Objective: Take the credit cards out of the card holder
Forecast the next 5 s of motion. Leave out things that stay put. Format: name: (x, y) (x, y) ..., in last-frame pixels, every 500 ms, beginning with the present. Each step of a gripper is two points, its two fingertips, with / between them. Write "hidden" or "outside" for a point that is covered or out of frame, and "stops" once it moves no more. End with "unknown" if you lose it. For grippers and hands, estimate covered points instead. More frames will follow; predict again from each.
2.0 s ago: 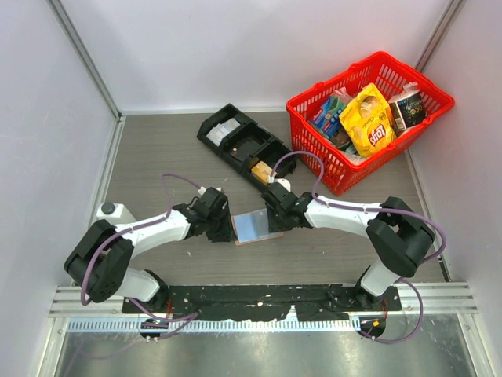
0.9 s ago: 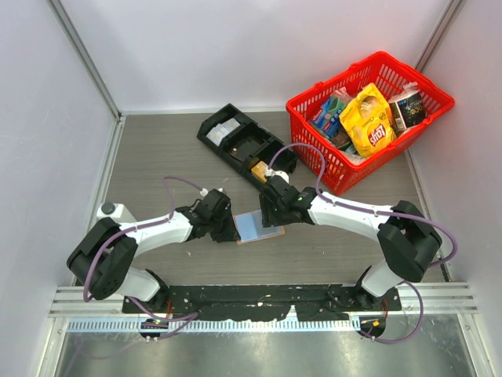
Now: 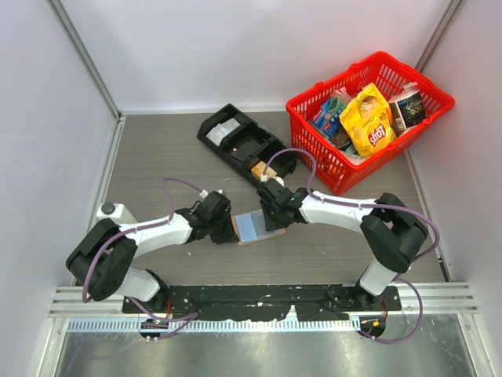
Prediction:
robot's left gripper: (238, 240)/(238, 240) (239, 240)/(239, 240) (239, 241)/(239, 241) (236, 240)/(236, 240) (224, 224)/(233, 220) (237, 223)/(246, 219) (250, 222)/(255, 219) (252, 225)/(257, 222) (259, 224)/(263, 221) stops
robot's right gripper: (267, 228)/(272, 227) (260, 227)/(269, 225) (252, 227)/(269, 224) (251, 221)/(270, 216) (265, 211)/(271, 210) (270, 216)/(275, 216) (272, 221)/(275, 220) stops

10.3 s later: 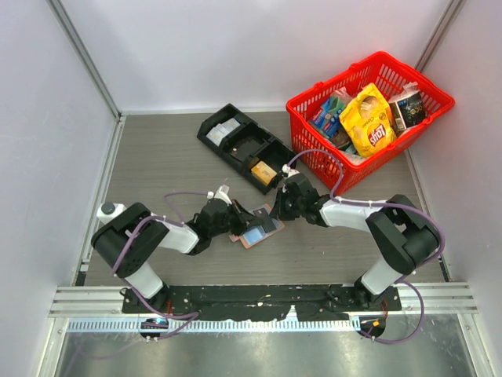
black credit card: (264, 221) (262, 223) (253, 230) (244, 230) (236, 200) (236, 161) (240, 146) (242, 146) stops
robot's left gripper: (263, 221)/(263, 221) (259, 225)/(259, 225) (251, 231)/(251, 231) (240, 232)/(240, 232) (230, 208)/(230, 208) (235, 152)/(235, 152) (238, 144)/(238, 144) (238, 150)/(238, 150) (233, 156)/(239, 148) (226, 193)/(236, 187) (228, 241)/(235, 239)
robot's right gripper: (271, 216)/(271, 216) (271, 216)/(271, 216) (271, 216)/(271, 216) (272, 217)/(273, 217) (272, 207)/(287, 206) (287, 193)/(306, 193) (291, 199)/(311, 198) (290, 201)/(310, 200) (286, 207)/(306, 204) (273, 216)/(286, 213) (267, 221)/(278, 218)

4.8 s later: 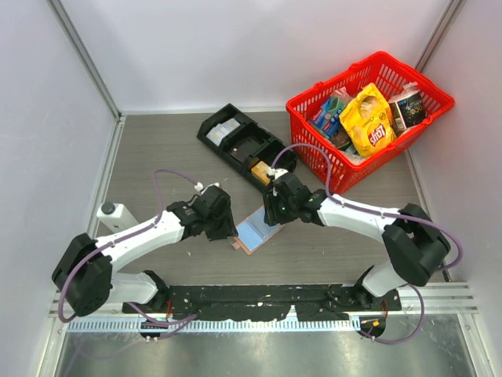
robot's left gripper: (227, 235)/(236, 233) (231, 242)/(234, 242) (236, 237)/(238, 237) (228, 235)/(231, 234) (238, 218)/(245, 216) (257, 231)/(261, 229) (242, 228)/(246, 227) (254, 218)/(261, 215) (258, 227)/(263, 223) (260, 225)/(264, 222) (261, 222)/(262, 221)
robot's right gripper: (266, 220)/(277, 217) (269, 224)/(277, 221) (263, 224)/(265, 223) (251, 234)/(258, 230) (273, 212)/(279, 211) (276, 218)/(279, 217) (275, 221)/(280, 220) (276, 215)/(281, 214) (273, 217)/(276, 217) stops

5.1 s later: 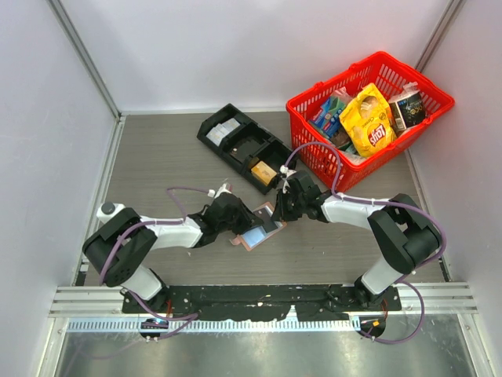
black credit card: (265, 220) (265, 218) (265, 218) (262, 219) (253, 221) (238, 210) (228, 186) (236, 154) (241, 147) stops
robot's left gripper: (261, 222)/(262, 221) (262, 220)/(264, 219) (263, 221)/(264, 219) (262, 219)/(262, 219) (254, 223)/(254, 223) (235, 222)/(235, 222) (225, 190)/(225, 190) (235, 147)/(235, 147) (239, 147)/(240, 146) (231, 155)/(236, 148) (231, 181)/(241, 176)
robot's right gripper: (272, 219)/(274, 219) (273, 218)/(274, 218) (272, 218)/(273, 218) (273, 217)/(273, 217) (273, 217)/(273, 217) (276, 217)/(279, 217) (276, 196)/(294, 194) (288, 197)/(307, 195) (289, 201)/(308, 199) (288, 204)/(307, 201) (279, 211)/(291, 208)

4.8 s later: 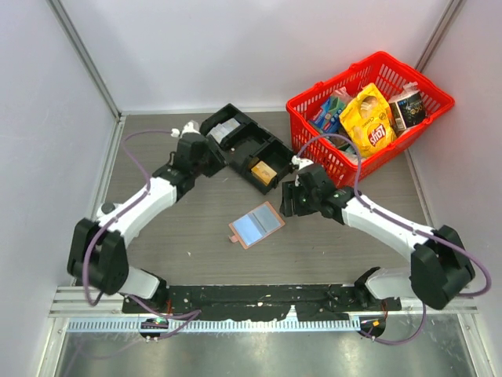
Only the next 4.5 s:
robot's left gripper: (226, 164)/(234, 157) (224, 226)/(235, 224) (228, 240)/(234, 239) (238, 239)/(239, 239) stops
robot's right gripper: (281, 210)/(296, 208) (269, 215)/(280, 212) (270, 223)/(279, 219) (266, 225)/(266, 225) (258, 224)/(271, 217) (266, 221)/(282, 215) (265, 222)/(276, 218) (265, 223)/(278, 218) (269, 222)/(272, 221) (265, 223)/(265, 223)

